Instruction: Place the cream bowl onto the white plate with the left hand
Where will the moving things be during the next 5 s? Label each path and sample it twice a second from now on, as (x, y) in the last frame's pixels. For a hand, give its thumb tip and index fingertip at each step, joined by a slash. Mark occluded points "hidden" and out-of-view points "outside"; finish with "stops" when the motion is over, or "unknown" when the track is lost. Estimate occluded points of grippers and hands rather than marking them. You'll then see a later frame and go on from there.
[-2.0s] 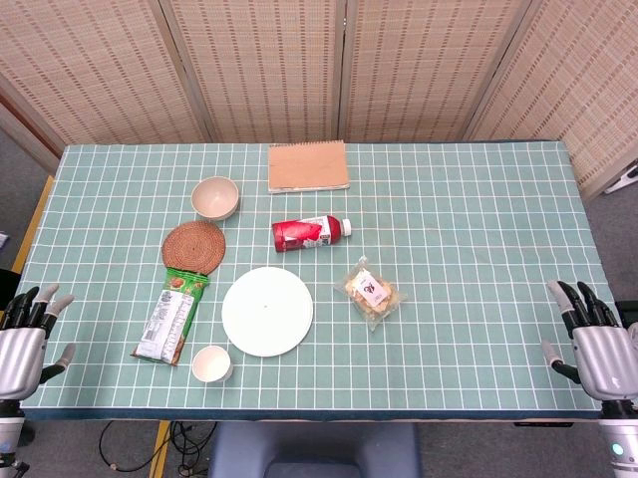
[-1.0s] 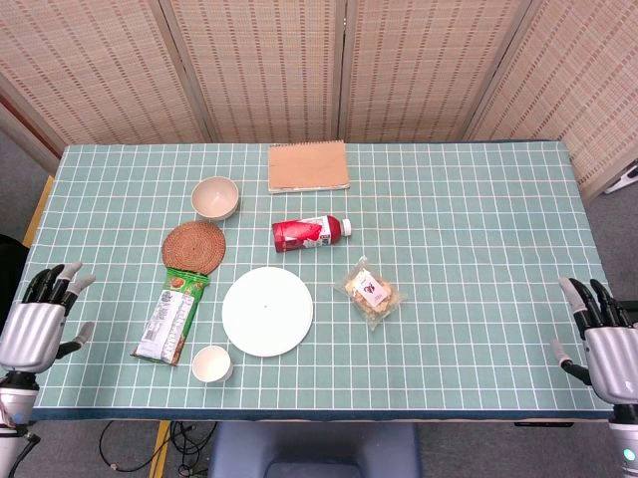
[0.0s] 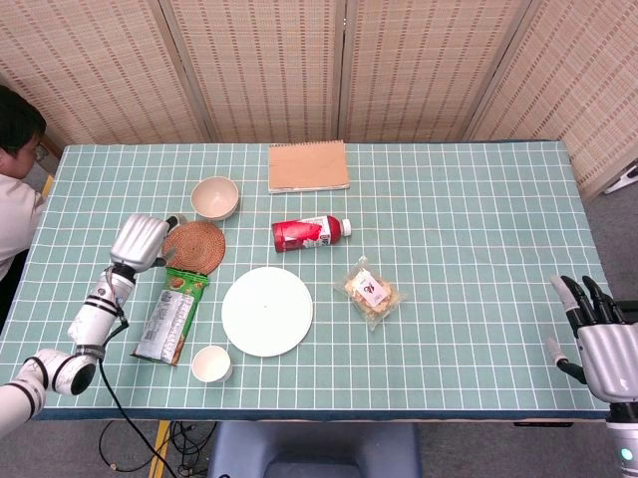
cream bowl: (215, 198) (215, 198) (215, 198) (215, 199) (216, 202) (218, 205) (225, 207) (227, 203) (238, 196) (276, 255) (275, 300)
left hand: (174, 251)/(185, 221) (200, 235)/(209, 207) (208, 230)/(214, 206) (212, 227)/(216, 209) (212, 228)/(217, 212) (212, 229)/(216, 214) (213, 229)/(218, 214) (214, 225)/(219, 209) (221, 219)/(230, 202) (249, 275)/(262, 260) (251, 314)/(264, 301)
right hand: (548, 339)/(553, 277) (549, 338)/(553, 276) (556, 339)/(560, 278) (559, 340)/(564, 278) (561, 341)/(566, 277) (561, 341)/(566, 277) (561, 342)/(567, 277) (564, 343)/(571, 277) (558, 341)/(564, 276) (553, 342)/(557, 279) (553, 344)/(557, 280)

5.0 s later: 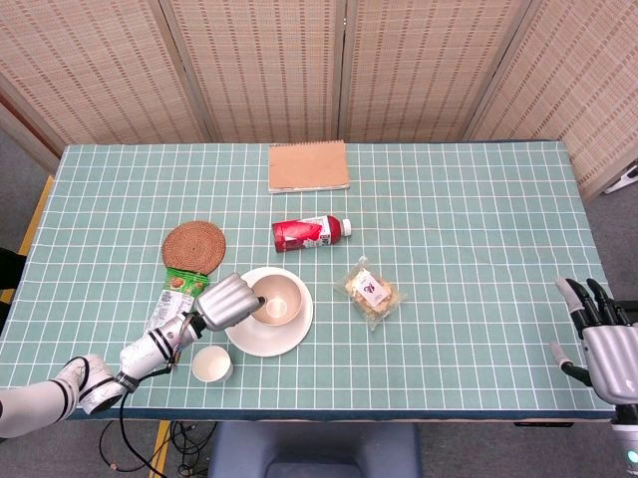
white paper cup: (212, 364) (212, 364) (212, 364) (212, 364) (212, 364) (212, 364) (212, 364) (212, 361) (216, 320) (240, 302) (260, 300)
left hand: (251, 314)/(264, 301) (241, 314)/(260, 298) (215, 319)/(252, 284) (200, 350)/(247, 305) (196, 386)/(252, 345) (196, 390)/(248, 349) (202, 385)/(246, 348) (200, 379)/(234, 348) (204, 338)/(233, 304) (230, 319)/(258, 285) (250, 315)/(276, 282)

